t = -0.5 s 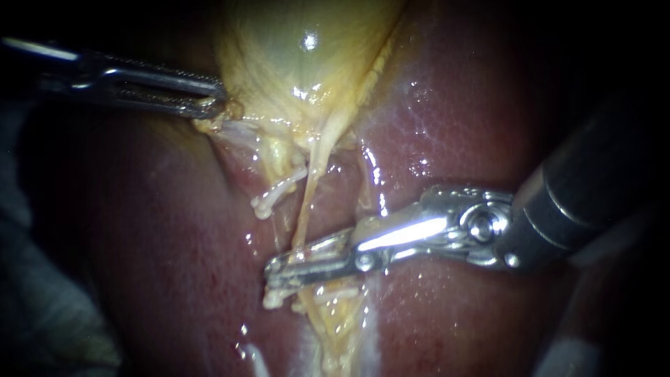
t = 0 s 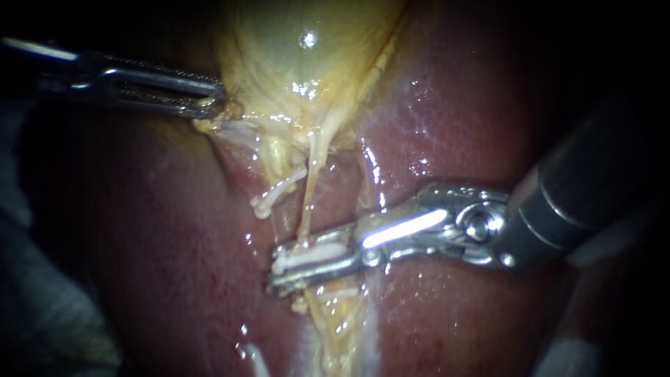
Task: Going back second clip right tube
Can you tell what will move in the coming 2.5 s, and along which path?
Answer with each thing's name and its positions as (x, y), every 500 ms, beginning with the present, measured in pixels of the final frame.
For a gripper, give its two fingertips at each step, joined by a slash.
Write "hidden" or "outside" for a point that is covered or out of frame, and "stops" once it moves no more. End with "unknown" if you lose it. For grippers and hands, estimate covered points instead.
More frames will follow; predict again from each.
white surgical clip: (312, 256) (324, 255) (337, 255) (341, 253) (344, 251) (347, 249)
thin pale tissue tube: (308, 210) (321, 210) (333, 210) stops
left gripper: (223, 90)/(218, 110) (223, 91)/(218, 110) (223, 91)/(218, 111) (230, 96)/(224, 115) (239, 101)/(233, 121) (247, 107)/(241, 127)
right gripper: (276, 252)/(270, 287) (290, 238)/(284, 276) (303, 224)/(298, 265) (335, 210)/(331, 258) (371, 195)/(369, 252) (407, 181)/(407, 245)

